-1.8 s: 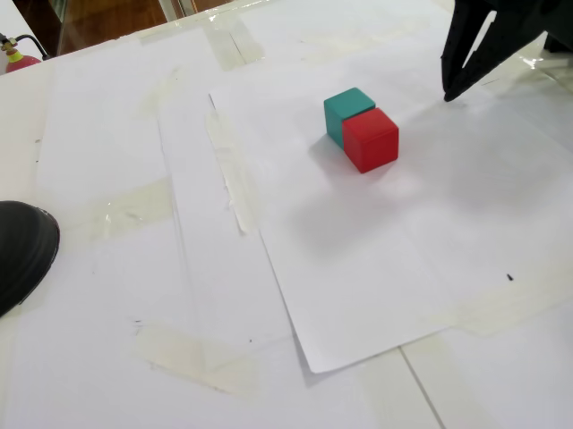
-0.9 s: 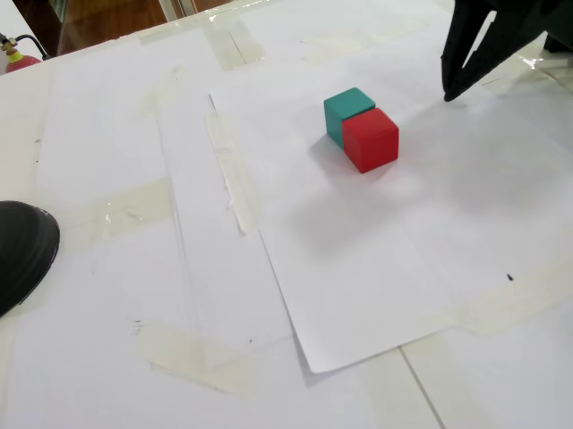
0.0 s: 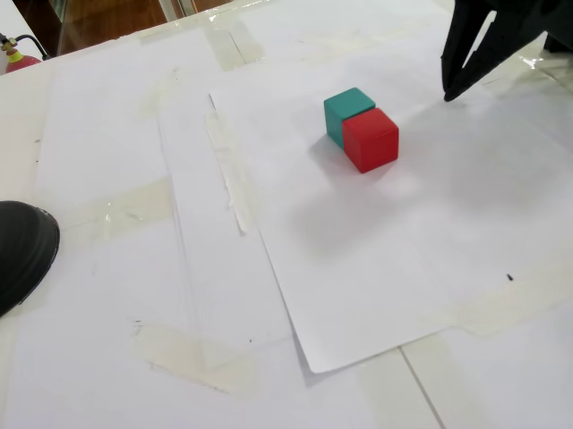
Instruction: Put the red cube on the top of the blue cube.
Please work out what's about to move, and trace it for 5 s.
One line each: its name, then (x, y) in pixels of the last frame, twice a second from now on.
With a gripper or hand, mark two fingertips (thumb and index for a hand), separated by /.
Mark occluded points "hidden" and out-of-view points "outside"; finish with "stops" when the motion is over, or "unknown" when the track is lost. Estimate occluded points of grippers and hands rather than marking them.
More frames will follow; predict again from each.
gripper: (445, 98)/(445, 98) (445, 98)/(445, 98) (445, 98)/(445, 98) (445, 98)/(445, 98) (441, 94)/(441, 94) outside (417, 3)/(417, 3) (415, 33)/(415, 33) (389, 41)/(389, 41) (374, 67)/(374, 67) (385, 88)/(358, 93)

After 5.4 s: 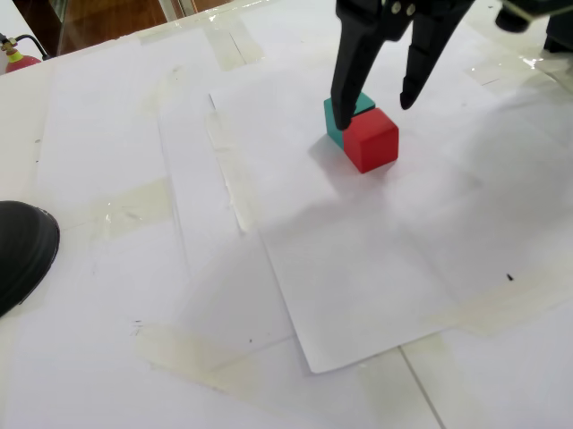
red cube: (371, 139) (371, 139) (371, 139) (379, 136) (390, 132) (403, 123) (381, 98) (362, 81) (354, 77) (353, 80) (352, 82)
gripper: (400, 115)/(356, 128) (401, 129)/(347, 147) (397, 138)/(345, 155) (401, 145)/(359, 159) (399, 148)/(374, 156) (407, 136)/(380, 146) (390, 115)/(361, 125) (371, 97)/(344, 105) (363, 89)/(336, 97) (358, 97)/(332, 105) (364, 101)/(338, 109)

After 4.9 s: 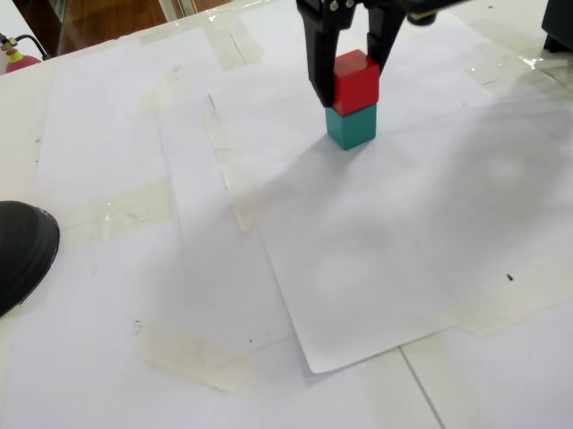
red cube: (352, 82) (352, 82) (352, 82) (352, 82) (352, 82) (352, 82) (352, 82) (407, 144) (443, 186) stops
teal cube: (350, 118) (350, 118) (350, 118) (350, 118) (350, 118) (350, 118) (350, 118) (312, 116) (268, 116) (236, 116) (218, 116)
human hand: outside outside outside outside outside outside (356, 11)/(330, 12) (381, 34)/(348, 57) outside outside outside
gripper: (364, 99)/(338, 108) (366, 102)/(327, 115) (371, 96)/(301, 121) (419, 45)/(336, 76) (448, 18)/(383, 24) (448, 14)/(448, 14) (469, 21)/(469, 21) (472, 20)/(472, 20) (473, 21)/(473, 21) (470, 34)/(470, 34) (505, 47)/(505, 47)

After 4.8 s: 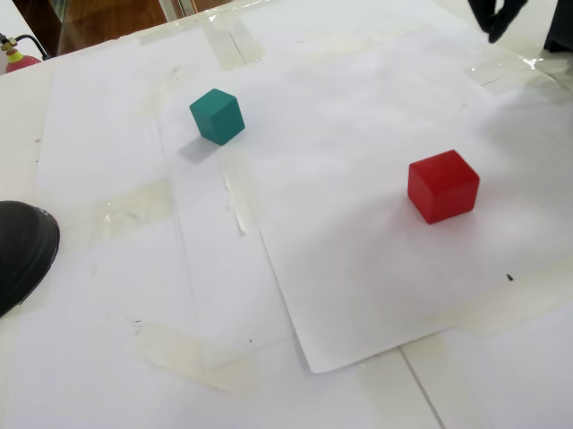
red cube: (443, 186) (443, 186) (443, 186) (443, 186) (443, 186) (443, 186) (443, 186) (443, 186) (440, 184) (435, 181) (424, 139)
gripper: (486, 40)/(486, 40) (536, 69)/(536, 69) (529, 92)/(529, 92) (489, 134)/(489, 134) (468, 170)/(445, 152) (465, 183)/(428, 149) (461, 212)/(423, 176) (458, 230)/(422, 195) (456, 231)/(430, 204) (455, 227)/(434, 208) (445, 175)/(423, 159)

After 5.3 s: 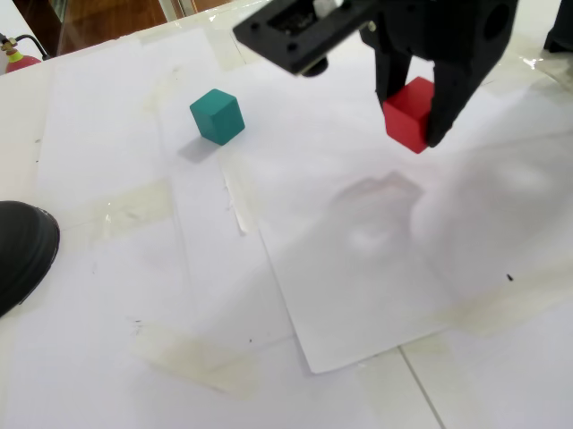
red cube: (417, 114) (376, 59) (322, 22) (291, 28) (273, 37) (261, 36) (254, 40) (254, 39) (256, 40) (258, 41) (276, 45)
teal cube: (218, 116) (218, 116) (218, 116) (218, 116) (218, 116) (218, 116) (218, 116) (226, 130) (248, 163) (270, 197) (274, 204)
gripper: (424, 147)/(402, 133) (380, 93)/(360, 80) (323, 54)/(306, 42) (298, 70)/(281, 58) (280, 72)/(264, 61) (268, 74)/(251, 64) (266, 74)/(249, 64) (259, 69)/(243, 58) (260, 72)/(243, 62) (267, 78)/(251, 67) (292, 66)/(270, 54)

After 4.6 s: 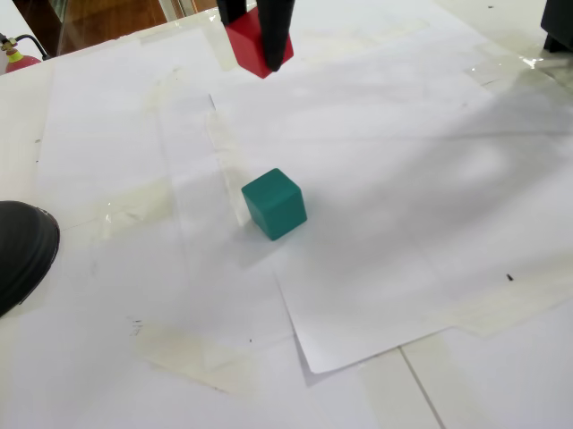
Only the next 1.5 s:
red cube: (259, 41) (280, 46) (294, 61) (283, 107)
gripper: (272, 77)/(256, 67) (299, 69)/(276, 57) (310, 109)/(285, 96) (291, 150)/(269, 135)

